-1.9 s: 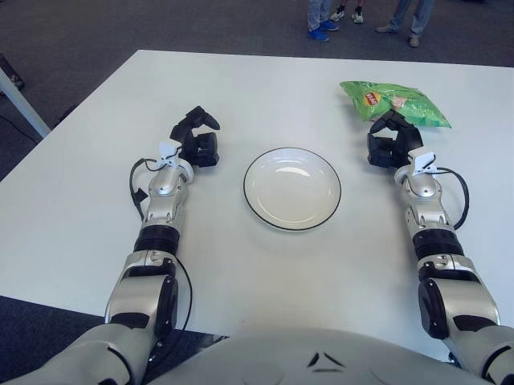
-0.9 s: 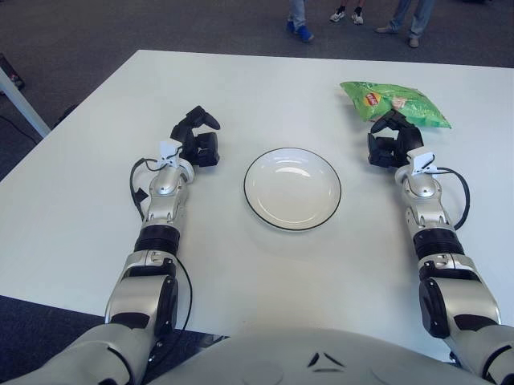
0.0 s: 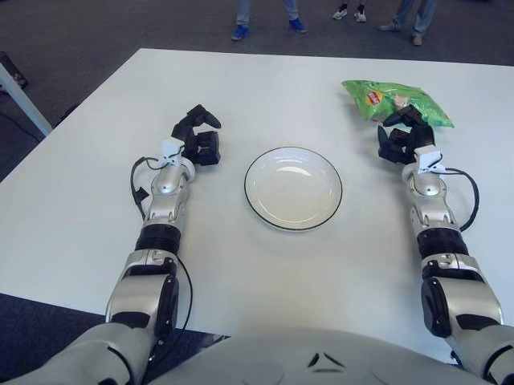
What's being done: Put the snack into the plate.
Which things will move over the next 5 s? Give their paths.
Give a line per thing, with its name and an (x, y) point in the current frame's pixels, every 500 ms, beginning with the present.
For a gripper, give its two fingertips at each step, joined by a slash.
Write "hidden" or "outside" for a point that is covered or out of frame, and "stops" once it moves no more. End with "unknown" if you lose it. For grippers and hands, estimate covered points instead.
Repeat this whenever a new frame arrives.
right gripper: (380, 126)/(384, 125) (385, 120)/(391, 114) (390, 114)/(398, 102) (393, 113)/(400, 91) (393, 114)/(397, 81) (397, 105)/(396, 67) (396, 98)/(394, 60) (388, 94)/(388, 65) (381, 94)/(382, 73) (377, 104)/(379, 85) (379, 110)/(381, 90)

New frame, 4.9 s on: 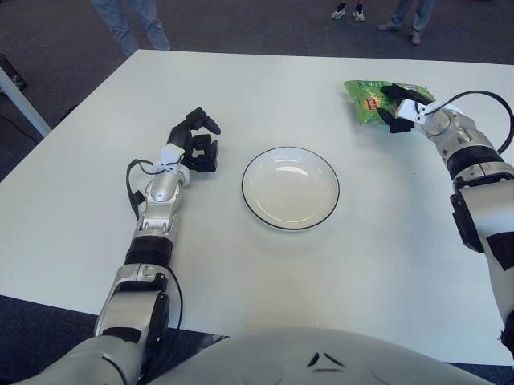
green chip bag: (394, 104) (395, 111) (397, 117) (401, 121) (401, 121) (401, 121) (401, 121) (396, 120) (389, 116) (390, 113) (395, 115)
left gripper: (216, 140)/(219, 133) (216, 142)/(219, 134) (216, 143)/(219, 136) (217, 143)/(220, 136) (217, 144)/(220, 138) (218, 143)/(221, 136) (219, 143)/(221, 135) (220, 144)/(222, 135) (223, 146)/(224, 137) (227, 149)/(228, 140) (229, 150)/(230, 140)
right gripper: (377, 109)/(381, 89) (387, 116)/(384, 96) (396, 121)/(389, 101) (405, 119)/(399, 95) (423, 108)/(420, 77) (418, 123)/(413, 87) (412, 140)/(401, 101) (405, 150)/(391, 107) (396, 150)/(383, 105) (388, 146)/(382, 101) (388, 141)/(387, 107)

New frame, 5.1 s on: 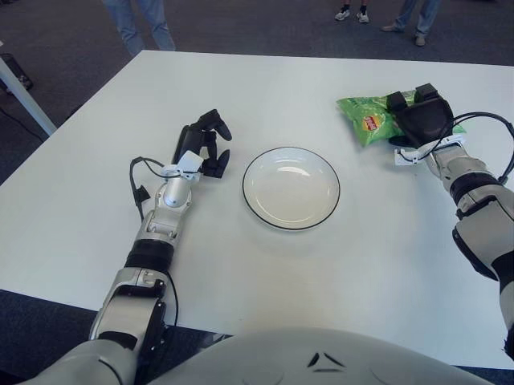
green chip bag: (397, 117) (398, 123) (392, 127) (384, 117) (376, 107) (368, 97) (351, 103) (331, 113) (311, 132) (296, 159) (298, 179)
right gripper: (390, 140)/(388, 108) (398, 141)/(390, 113) (396, 140)/(389, 111) (394, 131)/(385, 99) (392, 122)/(382, 87) (390, 113)/(379, 75) (380, 118)/(363, 78) (368, 129)/(344, 83) (355, 138)/(323, 98) (339, 153)/(301, 125) (342, 167)/(297, 151)

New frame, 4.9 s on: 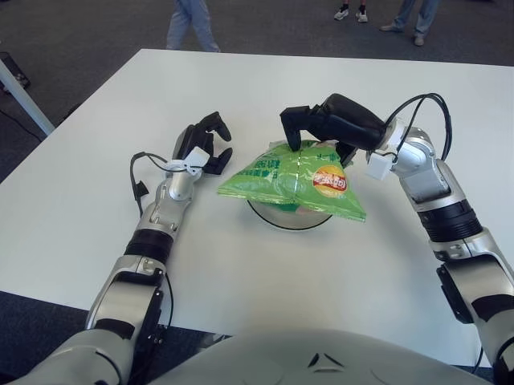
green chip bag: (296, 177) (304, 184) (306, 188) (307, 192) stops
right gripper: (341, 166)/(295, 149) (348, 171)/(305, 156) (344, 178)/(297, 153) (340, 185)/(288, 150) (363, 170)/(308, 130) (387, 154)/(328, 110) (396, 141)/(342, 90) (374, 135)/(349, 78) (377, 115)/(368, 83) (370, 126)/(374, 105) (362, 141)/(377, 124)

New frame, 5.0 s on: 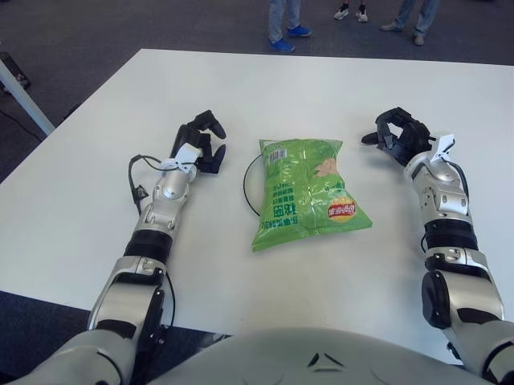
right gripper: (362, 141)/(377, 124) (361, 143)/(373, 132) (361, 139)/(370, 131) (361, 135)/(367, 130) (361, 131)/(363, 129) (361, 127)/(363, 126) (362, 126)/(365, 125) (363, 126)/(365, 125) stops

